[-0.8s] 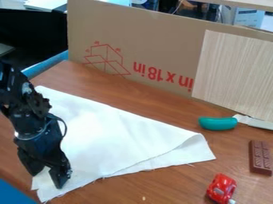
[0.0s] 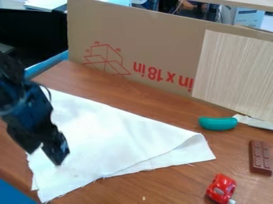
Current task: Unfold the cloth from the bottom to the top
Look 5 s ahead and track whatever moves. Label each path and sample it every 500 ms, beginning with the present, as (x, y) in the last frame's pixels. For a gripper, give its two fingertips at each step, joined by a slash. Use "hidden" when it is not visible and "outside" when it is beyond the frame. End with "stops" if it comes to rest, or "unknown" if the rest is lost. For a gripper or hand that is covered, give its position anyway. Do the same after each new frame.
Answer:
white cloth: (94, 140) (94, 140) (94, 140) (94, 140) (94, 138) (93, 143) (92, 145) (92, 147) (94, 144) (97, 136) (100, 128)
black robot gripper: (30, 153)/(58, 165) (25, 173)/(52, 188) (29, 189)/(55, 202) (31, 193)/(52, 202) (38, 184)/(53, 194) (40, 191)/(48, 196) (40, 187)/(44, 189) (42, 176)/(46, 177) (49, 153)/(53, 154) (64, 114)/(69, 114) (80, 75)/(85, 74)

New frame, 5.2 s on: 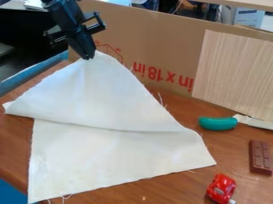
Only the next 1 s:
white cloth: (101, 124) (105, 121) (108, 117)
black robot gripper: (86, 59)/(91, 58) (104, 46)/(109, 45) (121, 33)/(127, 31)

